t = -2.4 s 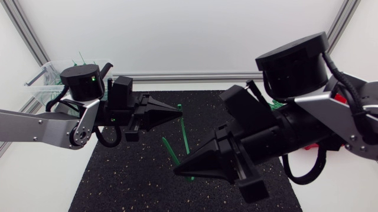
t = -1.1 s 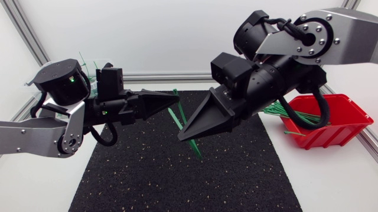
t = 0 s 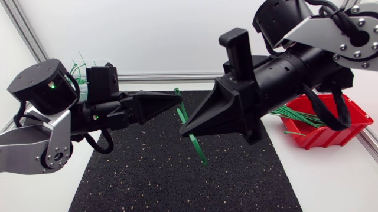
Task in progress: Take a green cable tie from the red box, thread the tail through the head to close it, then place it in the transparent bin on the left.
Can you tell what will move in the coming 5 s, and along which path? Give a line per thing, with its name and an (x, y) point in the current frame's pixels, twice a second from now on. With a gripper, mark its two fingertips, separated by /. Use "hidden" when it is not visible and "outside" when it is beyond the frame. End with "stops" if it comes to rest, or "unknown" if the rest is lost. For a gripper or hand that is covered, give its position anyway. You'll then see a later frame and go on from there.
green cable tie: (191, 128) (188, 122) (184, 114) (180, 103) (182, 102) (182, 104) (182, 105) (183, 104) (184, 104) (185, 106) (184, 107)
robot's left gripper: (182, 100)/(182, 100) (180, 100)/(180, 100) (174, 94)/(174, 94) (168, 80)/(168, 80) (175, 86)/(175, 86) (176, 84)/(176, 84) (176, 84)/(176, 84) (176, 83)/(176, 83) (177, 82)/(177, 82) (177, 85)/(177, 85) (182, 89)/(182, 89)
robot's right gripper: (177, 135)/(177, 135) (172, 125)/(172, 125) (166, 103)/(166, 103) (168, 93)/(168, 93) (168, 87)/(168, 87) (164, 88)/(164, 88) (166, 98)/(166, 98) (167, 95)/(167, 95) (168, 93)/(168, 93) stops

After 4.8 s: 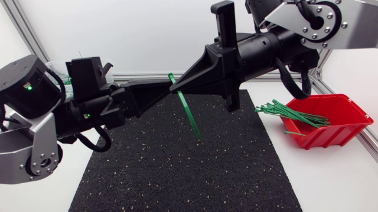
green cable tie: (185, 107) (182, 108) (178, 110) (180, 120) (173, 122) (135, 102) (92, 69) (70, 53) (72, 74) (74, 90) (74, 90)
robot's left gripper: (178, 85)/(178, 85) (184, 97)/(184, 97) (175, 95)/(175, 95) (177, 104)/(177, 104) (172, 111)/(172, 111) (138, 90)/(138, 90) (76, 54)/(76, 54) (61, 36)/(61, 36) (56, 46)/(78, 51) (35, 39)/(68, 42) (24, 62)/(61, 66)
robot's right gripper: (168, 91)/(168, 91) (168, 92)/(168, 92) (166, 88)/(172, 102) (182, 71)/(188, 90) (182, 101)/(192, 112) (218, 104)/(238, 102) (252, 97)/(285, 89) (264, 101)/(299, 91) (272, 99)/(308, 88) (302, 98)/(343, 88) (319, 110)/(363, 103)

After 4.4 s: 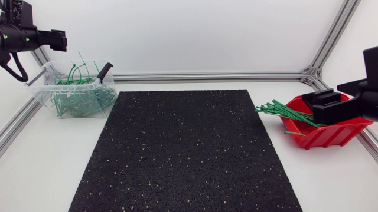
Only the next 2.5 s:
robot's left gripper: (37, 37)/(68, 41) (29, 60)/(64, 63) (13, 85)/(53, 85) (21, 106)/(59, 105) (37, 126)/(73, 126) unknown
robot's right gripper: (297, 98)/(337, 88) (319, 106)/(363, 97) (312, 118)/(353, 112) (299, 125)/(335, 123) (295, 129)/(329, 127) unknown

